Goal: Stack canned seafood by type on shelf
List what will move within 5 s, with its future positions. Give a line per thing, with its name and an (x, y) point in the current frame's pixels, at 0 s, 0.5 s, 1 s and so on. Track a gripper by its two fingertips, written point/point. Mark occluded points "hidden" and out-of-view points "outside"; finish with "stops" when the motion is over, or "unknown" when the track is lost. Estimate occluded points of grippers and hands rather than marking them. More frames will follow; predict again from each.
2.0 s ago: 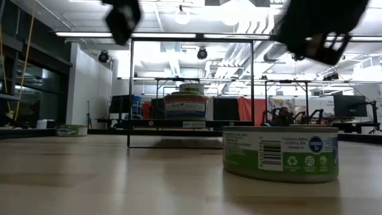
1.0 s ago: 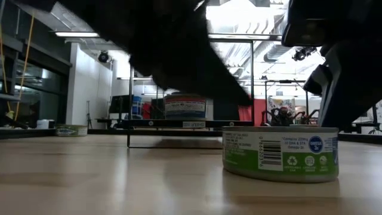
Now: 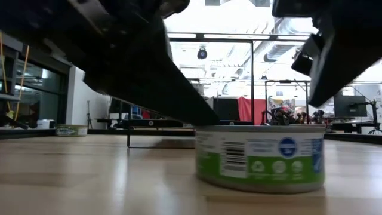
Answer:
green-label tuna can: (260, 158) (252, 159) (235, 147) (207, 111) (178, 115) (205, 116) (206, 115) (197, 116) (221, 110) (299, 96) (347, 85)
robot's left gripper: (213, 131)/(213, 131) (203, 112)/(203, 112) (188, 127)/(188, 127) (164, 150)/(164, 150) (188, 122)/(188, 122) (232, 108)/(232, 108) (140, 39)/(140, 39) (113, 73)/(113, 73) (94, 76)/(94, 76) (88, 11)/(88, 11) outside
robot's right gripper: (314, 106)/(314, 106) (335, 171)/(335, 171) (306, 152)/(306, 152) (232, 59)/(232, 59) (208, 47)/(208, 47) (260, 46)/(260, 46) outside (204, 20)/(220, 61) (174, 91)/(205, 106) (215, 100)/(221, 106) outside

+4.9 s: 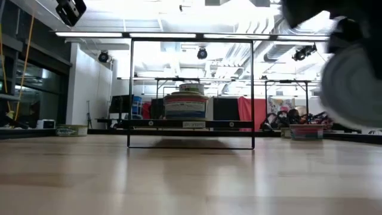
green-label tuna can: (362, 85) (286, 84) (221, 84) (203, 92) hidden hidden hidden hidden hidden hidden hidden
robot's left gripper: outside outside outside outside outside outside outside outside (134, 7)/(134, 7) (147, 17)/(147, 17) (161, 10)/(161, 10)
robot's right gripper: outside/(377, 85) (271, 82)/(277, 88) (218, 84)/(222, 92) (188, 94)/(195, 106) (186, 95)/(195, 105) (191, 100)/(206, 113) (218, 93)/(239, 106) (281, 101)/(301, 97) (301, 113)/(305, 112) (309, 122)/(309, 122) (307, 121)/(307, 121)

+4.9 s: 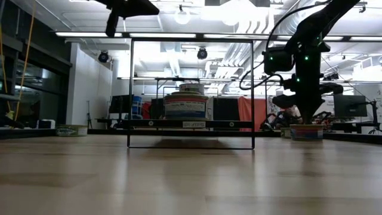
blue and pink salmon can: (307, 132) (306, 133) (305, 134) (291, 139) (270, 146) (256, 148) (251, 148) (251, 148) (249, 147) (236, 143) (202, 124)
robot's left gripper: (159, 11)/(159, 11) outside outside outside outside outside (205, 31)/(205, 31) (211, 78)/(211, 78) (211, 108)/(211, 108) (199, 119)/(199, 119) (178, 130)/(178, 130)
robot's right gripper: (307, 121)/(307, 121) (305, 126)/(305, 126) (301, 127)/(301, 127) (341, 128)/(341, 128) (298, 130)/(298, 130) (294, 43)/(294, 43) outside (320, 131)/(320, 131) (320, 139)/(320, 139) (286, 123)/(286, 123) (262, 76)/(262, 76)

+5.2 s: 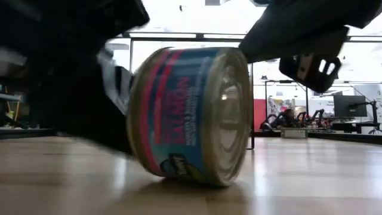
blue and pink salmon can: (189, 116) (186, 116) (190, 117) (197, 117) (203, 117) (208, 117) (215, 116) (217, 116) (238, 67) (309, 21) (330, 41)
robot's left gripper: (159, 155)/(159, 155) (135, 163)/(135, 163) (177, 146)/(177, 146) (219, 122)/(219, 122) (198, 95)/(198, 95) outside outside outside outside outside outside
robot's right gripper: (240, 56)/(240, 56) (263, 56)/(263, 56) (288, 48)/(288, 48) (243, 67)/(243, 67) outside outside outside/(197, 34) (245, 85)/(196, 97) (213, 69)/(200, 85) outside/(313, 10) (335, 29)/(335, 33)

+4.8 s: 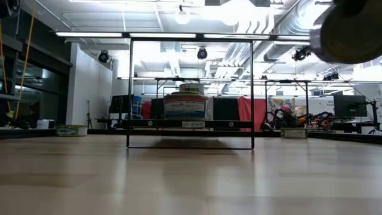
blue and pink salmon can: (353, 26) (296, 63) (231, 59) (213, 68) (195, 77) (184, 84) stops
robot's right gripper: (352, 15)/(341, 22) (295, 53)/(293, 54) (241, 60)/(232, 52) (216, 72)/(206, 60) (208, 83)/(197, 70) (211, 90)/(190, 66) (231, 93)/(210, 75) (291, 106)/(271, 101) (315, 88)/(314, 90) outside outside

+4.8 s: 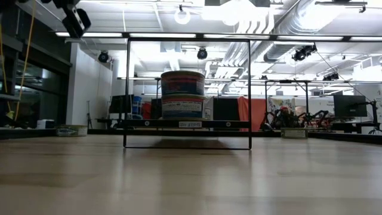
green-label tuna can: hidden hidden (371, 156) (255, 149) (240, 148) (238, 148) (217, 119) (165, 115) (87, 109) (60, 108) (69, 109)
robot's left gripper: outside outside (140, 29)/(140, 29) (163, 73)/(163, 73) (208, 99)/(208, 99) (208, 126)/(208, 126) (188, 143)/(188, 143) (156, 168)/(156, 168) (92, 124)/(92, 124) outside outside
robot's right gripper: outside outside outside (247, 83)/(247, 83) (349, 155)/(349, 155) (284, 149)/(284, 149) (255, 99)/(255, 99) (222, 59)/(222, 59) outside/(194, 15) (136, 15)/(112, 54) (105, 118)/(94, 116)

